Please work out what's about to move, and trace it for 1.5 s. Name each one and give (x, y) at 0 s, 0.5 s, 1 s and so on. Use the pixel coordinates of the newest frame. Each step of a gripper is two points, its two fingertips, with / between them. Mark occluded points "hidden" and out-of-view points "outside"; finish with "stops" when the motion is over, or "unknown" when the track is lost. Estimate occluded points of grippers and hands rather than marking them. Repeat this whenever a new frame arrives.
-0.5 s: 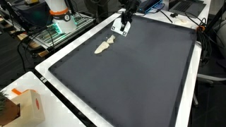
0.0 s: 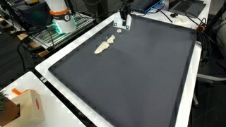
white dough scraper with markers: (122, 22) (117, 18) (116, 18) (115, 17)
gripper: (125, 26)/(125, 26) (119, 23)/(120, 23) (117, 22)/(118, 22) (117, 22)/(117, 22)

